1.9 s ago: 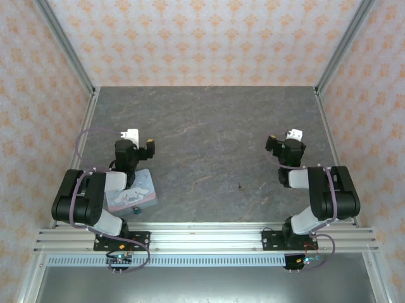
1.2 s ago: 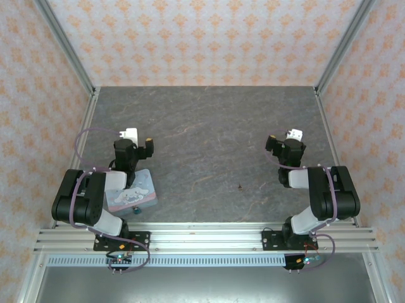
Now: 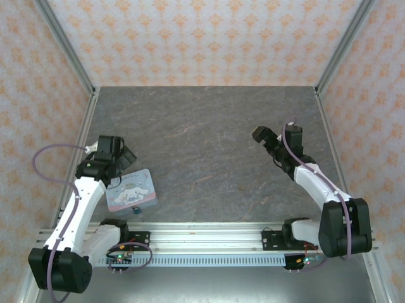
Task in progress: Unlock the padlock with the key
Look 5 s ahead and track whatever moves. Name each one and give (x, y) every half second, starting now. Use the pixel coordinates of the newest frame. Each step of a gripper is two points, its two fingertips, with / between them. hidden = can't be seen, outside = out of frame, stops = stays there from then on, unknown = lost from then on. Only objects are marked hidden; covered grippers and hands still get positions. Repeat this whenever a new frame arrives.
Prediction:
blue cartoon tin box: (131, 191) (131, 191) (154, 180) (174, 179) (182, 178) (187, 175) (196, 167) (200, 161) stops
small teal padlock: (136, 210) (136, 210) (153, 199) (170, 196) (177, 195) (183, 192) (194, 184) (198, 178) (202, 177) stops
robot's left gripper: (107, 173)/(126, 156) (107, 193)/(126, 176) (132, 177)/(151, 163) (161, 163)/(182, 153) (156, 162)/(176, 154) (166, 169)/(185, 160) (177, 162)/(195, 154) (179, 157)/(198, 149) (182, 154)/(200, 146) (170, 142)/(188, 133) (165, 140)/(183, 132)
robot's right gripper: (257, 132)/(271, 145) (250, 144)/(266, 156) (228, 152)/(245, 162) (214, 158)/(230, 168) (207, 169)/(217, 177) (205, 168)/(209, 172) (215, 155)/(219, 159) (216, 147)/(220, 151) (224, 133)/(235, 148) (261, 120)/(277, 135) (249, 134)/(262, 143)

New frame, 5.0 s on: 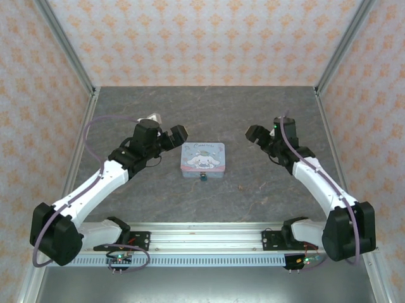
robot's left gripper: (165, 140)/(183, 131) (163, 145)/(182, 137) (162, 150)/(181, 142) (165, 148)/(183, 140) (166, 148)/(185, 140) (168, 148)/(186, 141) stops
robot's right gripper: (250, 132)/(264, 142) (239, 174)/(248, 178) (238, 181)/(251, 186) (241, 183)/(249, 186) (239, 183)/(247, 186) (239, 184)/(247, 187) (238, 184)/(246, 187) (238, 186)/(245, 188) (239, 186)/(241, 187) (236, 187)/(236, 187) (234, 185)/(234, 185)

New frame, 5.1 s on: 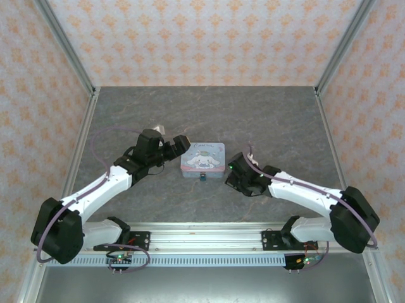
small metal key: hidden hidden (206, 144) (206, 142) (206, 141) (207, 140) (207, 141) (208, 141) (208, 135) (209, 130) (210, 130)
robot's left gripper: (171, 152)/(188, 142) (184, 148)/(194, 134) (194, 142)/(197, 134) (200, 142)/(202, 134) (202, 142)/(204, 137) (205, 140)/(206, 136) (206, 140)/(207, 137) (207, 140)/(207, 139) (205, 136)/(205, 136) (204, 126)/(204, 126) (206, 126)/(206, 126)
robot's right gripper: (232, 181)/(232, 181) (218, 148)/(218, 148) (215, 140)/(215, 140) (214, 137)/(214, 137) (214, 138)/(214, 138) (215, 139)/(215, 139) (215, 139)/(215, 139) (214, 139)/(214, 139) (224, 135)/(233, 145) (229, 135)/(240, 147) (221, 124)/(226, 130)

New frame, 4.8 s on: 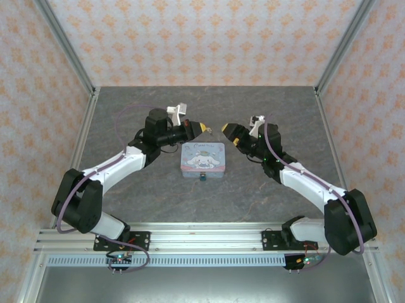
small metal key: (209, 131) (212, 129) (213, 128) (212, 128) (211, 129) (211, 130) (212, 132) (219, 143) (225, 153) (221, 152) (220, 151)
robot's left gripper: (205, 128)/(205, 127) (208, 128)/(208, 128) (209, 126)/(209, 126) (209, 126)/(209, 126) (209, 127)/(209, 127) (209, 127)/(209, 127) (203, 129)/(208, 124) (182, 147)/(194, 141) (180, 172)/(193, 166) (192, 180)/(203, 179) (194, 175)/(206, 176)
robot's right gripper: (223, 128)/(231, 136) (218, 121)/(221, 126) (214, 123)/(217, 128) (212, 126)/(214, 129) (212, 126)/(213, 128) (213, 127)/(213, 127) (216, 131)/(216, 131) (225, 144)/(225, 144) (229, 153)/(229, 153) (224, 152)/(224, 152) (223, 151)/(223, 151)

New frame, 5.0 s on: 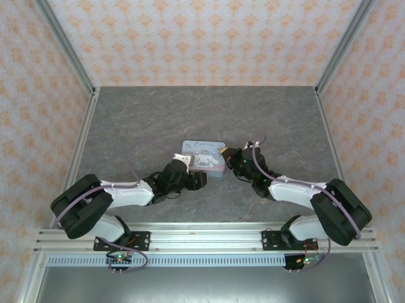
blue cartoon tin box: (204, 158) (205, 156) (206, 154) (207, 153) (208, 152) (210, 151) stops
robot's left gripper: (194, 175)/(206, 176) (196, 175)/(207, 177) (202, 172)/(212, 174) (205, 172)/(216, 174) (208, 170)/(218, 171) (211, 169)/(219, 168) (214, 170)/(223, 169) (216, 169)/(223, 168) (218, 173)/(224, 170) (217, 172)/(221, 170) (217, 172)/(219, 171)

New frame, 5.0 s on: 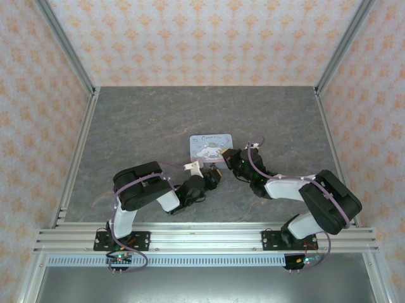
small teal padlock: (213, 168) (213, 167) (212, 166) (211, 165) (209, 163) (206, 161) stops
small metal key: (220, 152) (223, 151) (231, 164) (234, 175) (224, 176) (214, 172) (213, 169) (212, 167) (211, 167) stops
robot's left gripper: (217, 172)/(219, 171) (217, 172)/(218, 171) (214, 169)/(214, 169) (214, 170)/(214, 170) (213, 168)/(213, 167) (209, 165)/(209, 165) (206, 165)/(207, 165) stops
robot's right gripper: (224, 152)/(224, 152) (226, 151)/(226, 151) (234, 159)/(234, 159) (241, 177)/(241, 177) (226, 176)/(226, 176) (219, 173)/(219, 173) (217, 171)/(217, 171) (215, 169)/(215, 169) (214, 169)/(214, 169) stops

